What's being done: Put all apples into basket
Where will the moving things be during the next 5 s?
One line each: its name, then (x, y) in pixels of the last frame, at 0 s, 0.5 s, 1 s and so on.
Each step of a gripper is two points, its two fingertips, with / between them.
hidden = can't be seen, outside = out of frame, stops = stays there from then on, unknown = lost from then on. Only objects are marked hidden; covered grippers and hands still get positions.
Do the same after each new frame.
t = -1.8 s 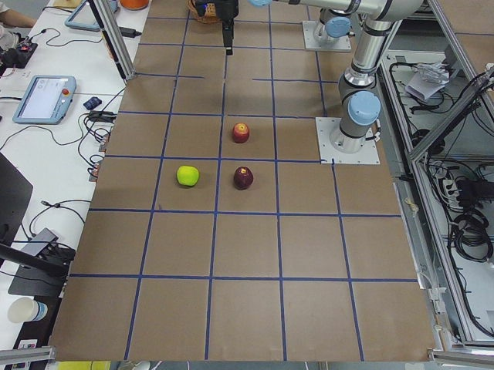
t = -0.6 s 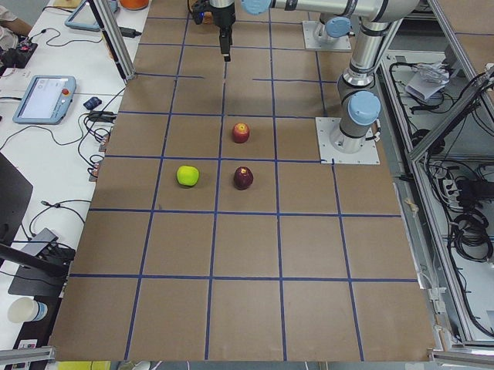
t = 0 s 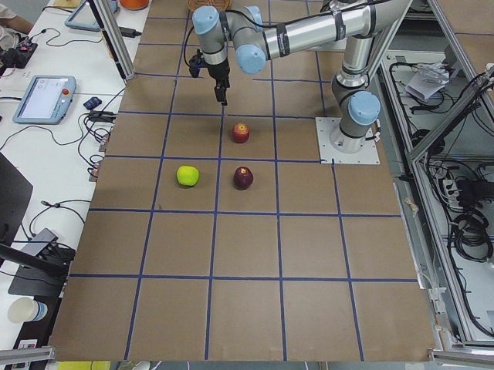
red-yellow apple: (241, 133) (241, 133) (241, 132) (239, 108) (238, 83) (238, 71) stops
robot's left gripper: (226, 107)/(228, 91) (235, 132)/(236, 116) (242, 139)/(242, 123) (237, 132)/(238, 119) (235, 93)/(236, 81) (240, 74)/(240, 62) (241, 74)/(241, 60) (224, 82)/(226, 69) (221, 119)/(224, 104) (235, 166)/(239, 147) (239, 179)/(243, 160)
robot's right gripper: outside outside outside outside outside outside outside (240, 3)/outside (235, 25)/(240, 14) (235, 50)/(242, 39) (235, 68)/(242, 58)

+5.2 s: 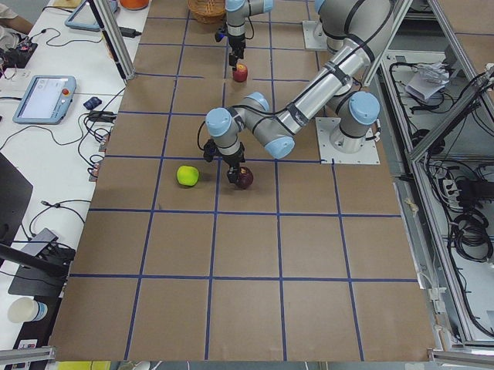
red-yellow apple: (240, 73) (240, 73) (240, 73) hidden hidden hidden hidden hidden hidden (211, 3) (211, 3)
dark red apple: (243, 177) (243, 177) (242, 166) (237, 130) (233, 95) (230, 66) (233, 67) (236, 68) hidden hidden hidden
robot's left gripper: (239, 182)/(243, 163) (241, 188)/(244, 169) (236, 176)/(239, 160) (219, 127)/(224, 111) (222, 91)/(225, 78) (230, 70)/(230, 59) (236, 71)/(236, 60) (231, 69)/(231, 55) (214, 84)/(215, 70) (199, 136)/(204, 119) (194, 170)/(201, 151)
robot's right gripper: (235, 72)/(242, 61) (237, 76)/(242, 66) (238, 81)/(243, 70) (238, 80)/(242, 70) (228, 48)/(233, 40) (222, 1)/outside outside outside (210, 6)/outside (212, 9)/outside (213, 3)/outside

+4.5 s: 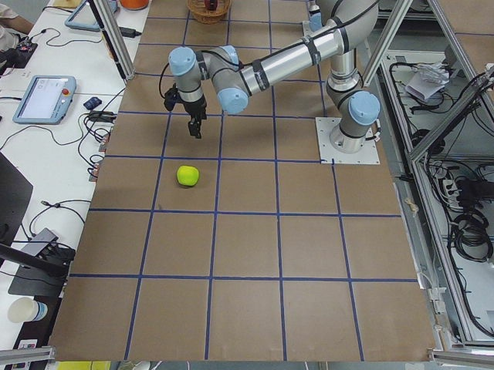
green apple: (188, 176) (188, 176) (188, 176) (188, 173) (190, 156) (198, 137) (206, 117) (214, 99) (220, 88) (227, 77) (231, 70)
robot's left gripper: (199, 138)/(204, 121) (193, 171)/(201, 152) (186, 185)/(194, 166) (185, 184)/(192, 165) (187, 164)/(192, 148) (200, 125)/(203, 109) (209, 112)/(211, 97) (212, 110)/(212, 95) (218, 99)/(218, 85) (227, 87)/(227, 75) (234, 77)/(232, 65)
robot's right gripper: (212, 9)/outside (213, 2)/outside (207, 0)/outside (214, 33)/(220, 24) (231, 57)/(237, 46) (234, 69)/(240, 58) (237, 75)/(242, 64) (236, 76)/(241, 67) (226, 60)/(232, 51) (212, 15)/(218, 7) outside

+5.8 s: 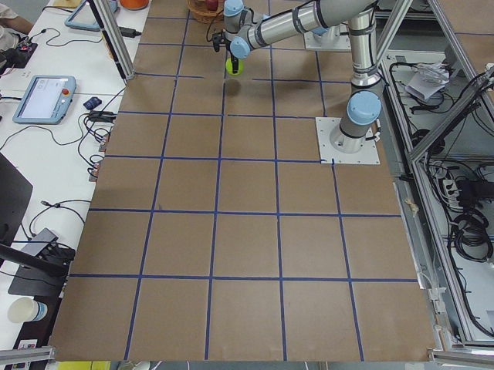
green apple: (234, 66) (236, 67) (237, 69) (237, 69) (237, 69) (237, 69) (237, 69) (237, 69) (236, 67) (228, 53) (220, 38)
robot's left gripper: (235, 74)/(233, 63) (235, 74)/(234, 62) (218, 66)/(217, 51) (213, 55)/(215, 40) (219, 53)/(222, 39) (224, 61)/(225, 46) stops
robot's right gripper: outside outside outside outside outside (219, 31)/(222, 22) (224, 61)/(225, 50) (231, 69)/(232, 58) (235, 72)/(235, 62) (237, 76)/(237, 66) (232, 69)/(232, 61)

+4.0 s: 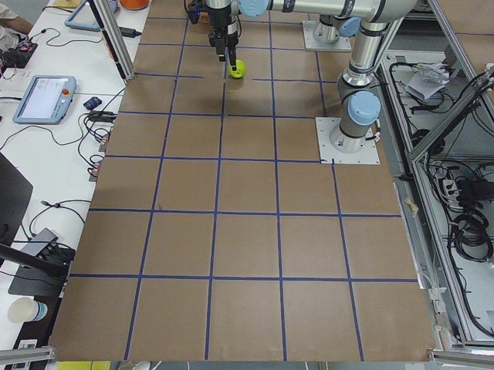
green apple: (237, 69) (229, 54) (221, 39) (212, 25) hidden hidden hidden hidden hidden hidden hidden
robot's right gripper: (235, 72)/(235, 62) (237, 76)/(237, 66) (233, 71)/(233, 62) (213, 35)/(215, 27) (205, 2)/outside (209, 1)/outside (212, 7)/outside (213, 12)/(214, 3) (214, 8)/outside outside outside

